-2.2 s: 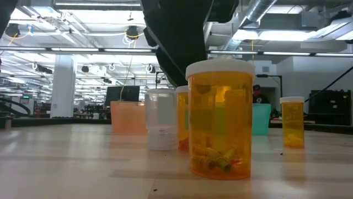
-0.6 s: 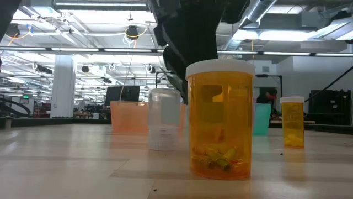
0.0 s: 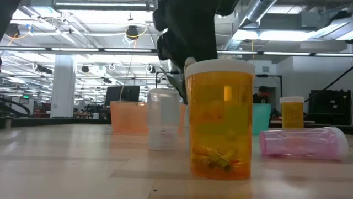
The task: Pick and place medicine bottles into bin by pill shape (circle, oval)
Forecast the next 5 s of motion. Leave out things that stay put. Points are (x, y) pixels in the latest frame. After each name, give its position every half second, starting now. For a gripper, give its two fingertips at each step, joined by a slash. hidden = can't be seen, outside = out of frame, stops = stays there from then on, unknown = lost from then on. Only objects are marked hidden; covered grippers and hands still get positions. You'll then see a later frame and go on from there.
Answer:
small amber bottle with label: (204, 90) (184, 54) (168, 60) (158, 72) (161, 79) (162, 99) (162, 111) hidden hidden hidden hidden
robot's left gripper: (204, 86)/(213, 76) (182, 53)/(190, 45) (163, 65)/(172, 63) (155, 73)/(164, 71) (159, 81)/(168, 80) (158, 99)/(167, 99) (156, 109)/(166, 110) (158, 109)/(168, 110) (161, 108)/(171, 109) stops
robot's right gripper: outside outside outside outside/(253, 1) stops

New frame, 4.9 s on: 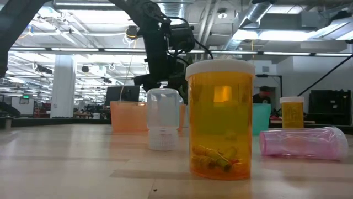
wide amber bottle with white cap: (220, 119) (220, 119) (220, 119) (220, 119) (220, 119) (220, 119) (220, 119) (220, 119) (220, 119) (221, 119) (236, 54)
robot's left gripper: (160, 108)/(172, 109) (158, 107)/(172, 109) (159, 98)/(173, 100) (166, 67)/(179, 66) (154, 35)/(149, 12) (242, 51)/(271, 8) (232, 76)/(253, 41) (218, 98)/(226, 74) (217, 99)/(222, 82) (217, 98)/(221, 87) (225, 54)/(242, 23)
robot's right gripper: outside/(254, 2) outside/(254, 2) outside/(254, 2) outside/(254, 2) outside/(256, 4) outside/(258, 5) outside/(262, 7) stops

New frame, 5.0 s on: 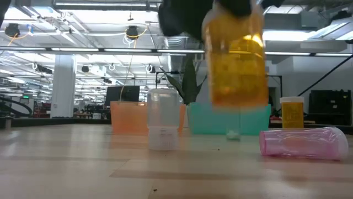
wide amber bottle with white cap: (236, 54) (186, 12) (149, 29) (150, 68) (138, 83) (131, 94) (130, 99) (132, 101) (133, 114) stops
robot's left gripper: (225, 54)/(242, 23) (181, 8)/outside (146, 25)/(153, 23) (148, 72)/(156, 72) (132, 79)/(140, 78) (126, 91)/(134, 90) (127, 92)/(135, 92) (129, 91)/(138, 91) (129, 106)/(138, 108) (132, 105)/(141, 106) (133, 101)/(145, 102)

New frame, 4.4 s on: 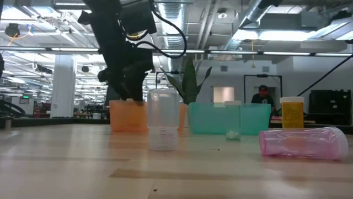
robot's left gripper: (132, 105)/(140, 107) (131, 105)/(142, 106) (144, 86)/(156, 84) (162, 23)/outside (178, 71)/(196, 54) (163, 100)/(173, 93) (167, 105)/(175, 103) (169, 103)/(178, 100) outside outside outside
robot's right gripper: outside/(260, 7) outside/(260, 7) outside/(260, 7) outside/(260, 7) outside/(260, 7) outside/(260, 7) outside/(260, 7) outside/(260, 7) outside outside outside

